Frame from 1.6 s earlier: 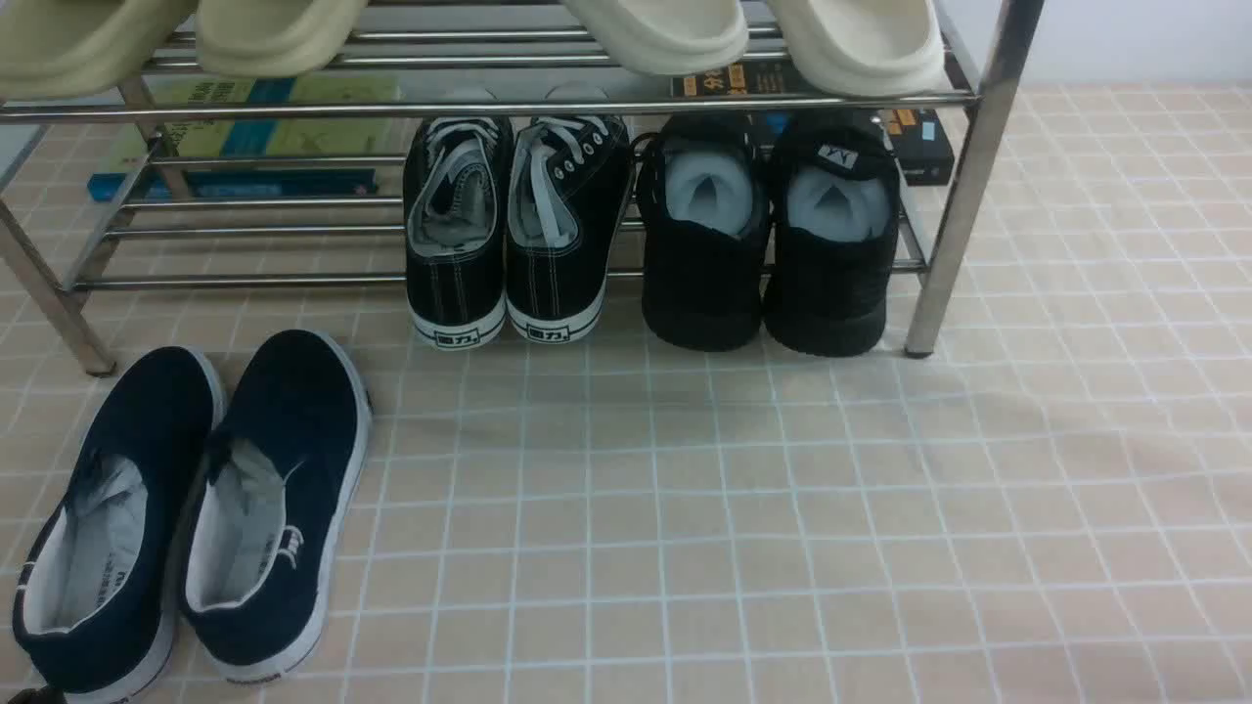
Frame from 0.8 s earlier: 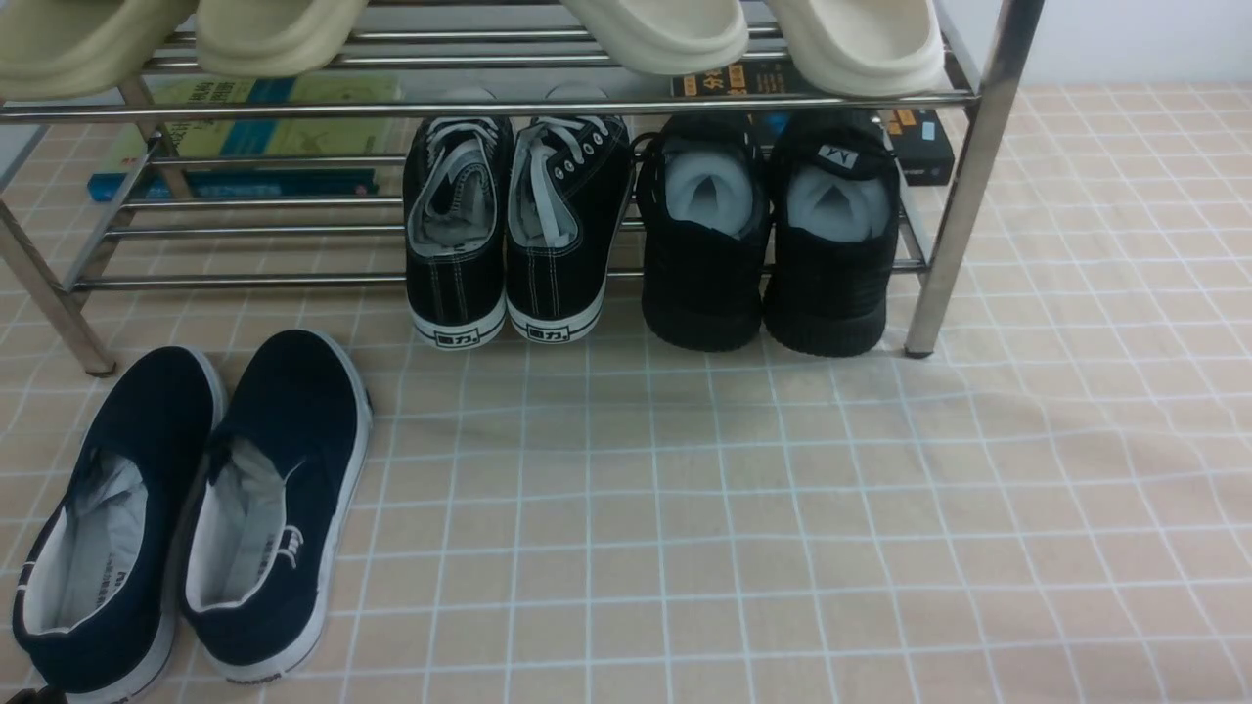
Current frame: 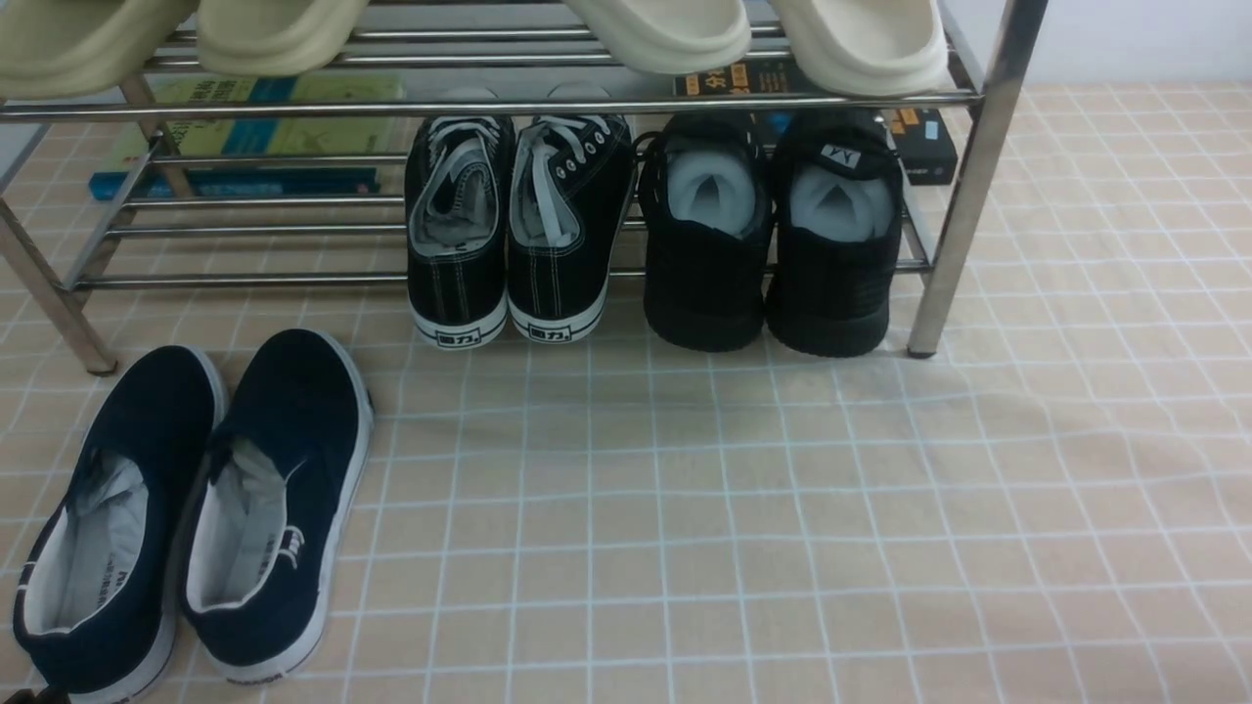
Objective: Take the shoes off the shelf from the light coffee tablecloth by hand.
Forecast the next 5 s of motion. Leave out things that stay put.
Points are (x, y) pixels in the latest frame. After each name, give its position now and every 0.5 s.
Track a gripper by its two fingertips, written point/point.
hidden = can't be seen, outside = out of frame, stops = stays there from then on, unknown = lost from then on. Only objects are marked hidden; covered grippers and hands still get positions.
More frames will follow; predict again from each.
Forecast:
black knit sneaker: (704, 231) (704, 231) (704, 231) (704, 231) (705, 232) (708, 244) (719, 287) (750, 387) (778, 406) (734, 381) (700, 475)
robot's right gripper: outside outside (904, 426)/(909, 425) (672, 215)/(725, 204) (629, 246)/(681, 227) (685, 245)/(687, 244) (694, 207)/(697, 205) (737, 352)/(740, 350) (750, 365)/(753, 362) (708, 348)/(714, 343) (661, 449)/(707, 423)

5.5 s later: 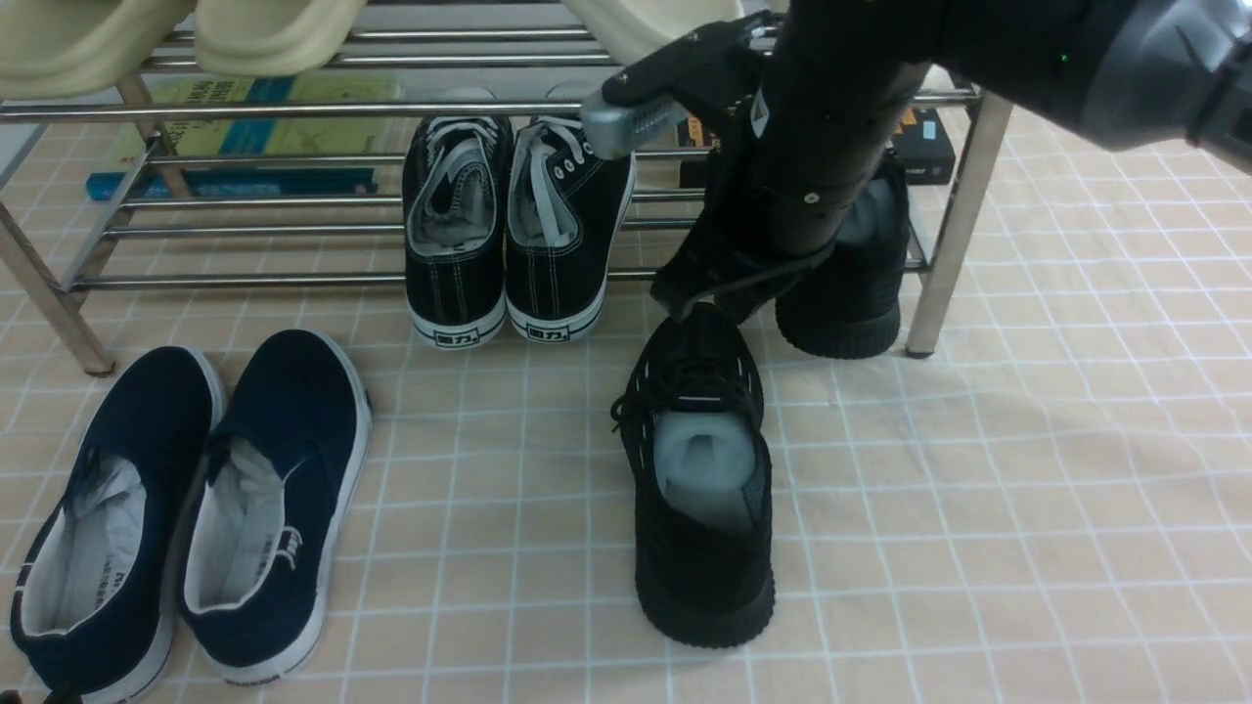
black knit sneaker: (843, 235) (843, 235) (843, 235) (843, 235) (902, 217) (900, 319) (893, 408) (868, 447) (847, 458) stops
robot's right gripper: (735, 307)/(736, 307) (796, 256)/(827, 240) (755, 221)/(810, 204) (791, 228)/(793, 227) (907, 169)/(909, 169) (949, 337)/(953, 335) (866, 398)/(871, 397) (843, 464)/(848, 462) (800, 482)/(809, 482) (814, 518)/(831, 518) (791, 520)/(854, 520)

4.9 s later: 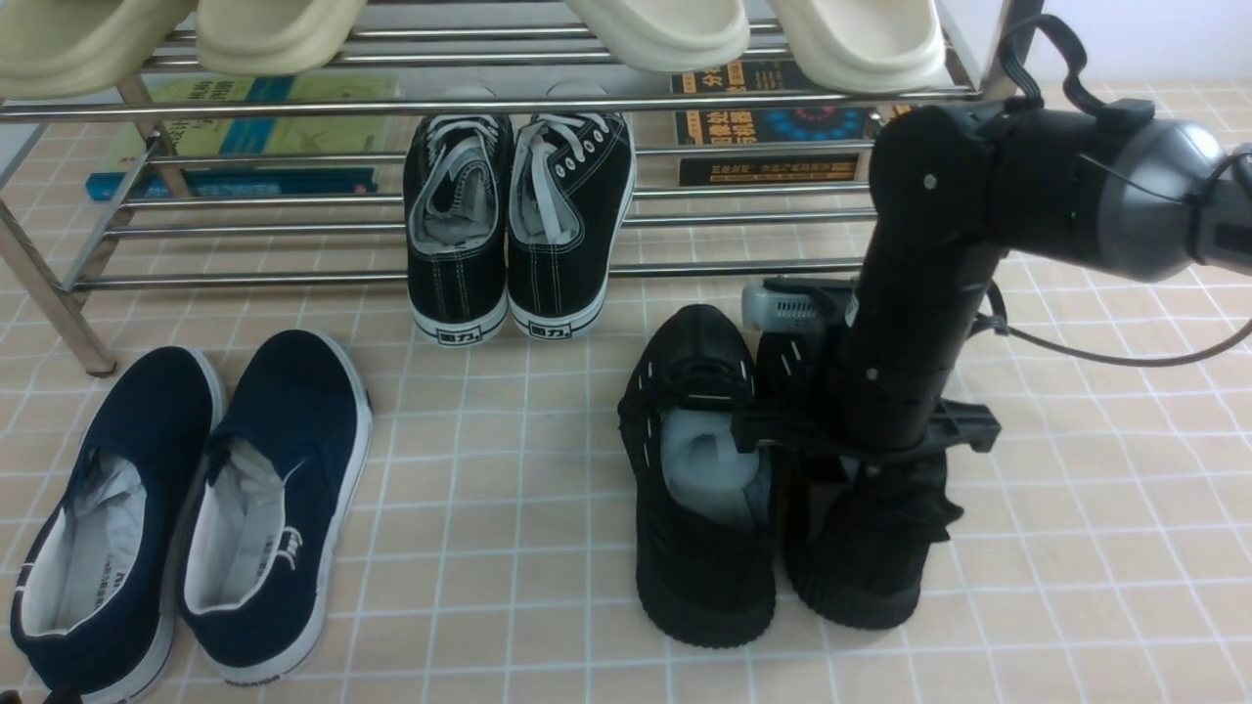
robot's right gripper: (803, 532)/(851, 531) (784, 374)/(859, 365) (1101, 286)/(1107, 284) (1226, 464)/(1227, 464) (1207, 621)/(1208, 620) outside outside outside stops

